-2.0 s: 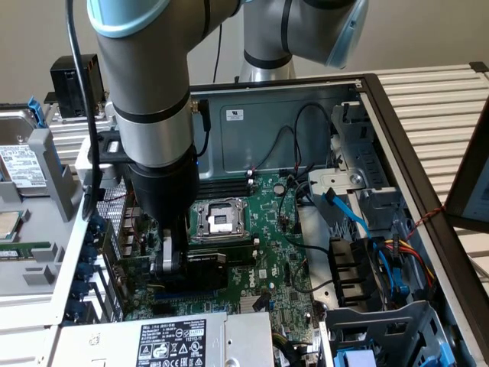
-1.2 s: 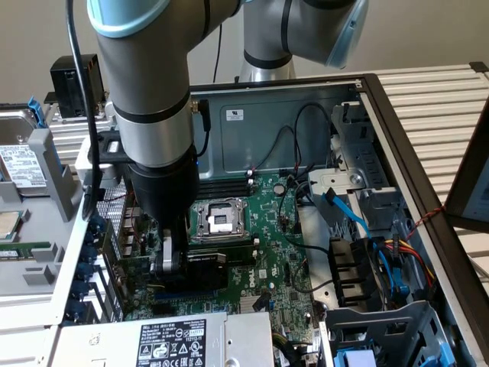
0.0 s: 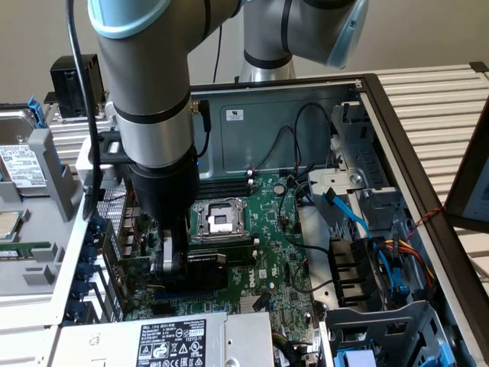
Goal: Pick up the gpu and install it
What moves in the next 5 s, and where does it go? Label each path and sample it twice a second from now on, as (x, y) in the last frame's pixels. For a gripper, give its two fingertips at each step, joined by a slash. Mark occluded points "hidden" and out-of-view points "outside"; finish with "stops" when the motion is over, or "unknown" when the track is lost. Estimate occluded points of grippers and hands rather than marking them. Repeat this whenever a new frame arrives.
robot gripper: (174, 283)/(175, 272) (174, 283)/(175, 272) (173, 283)/(174, 272) (173, 283)/(174, 272) (173, 283)/(174, 272) (173, 283)/(174, 272) (173, 283)/(174, 272) (173, 283)/(174, 272) (172, 286)/(174, 269) (170, 289)/(173, 266) (170, 286)/(173, 262)

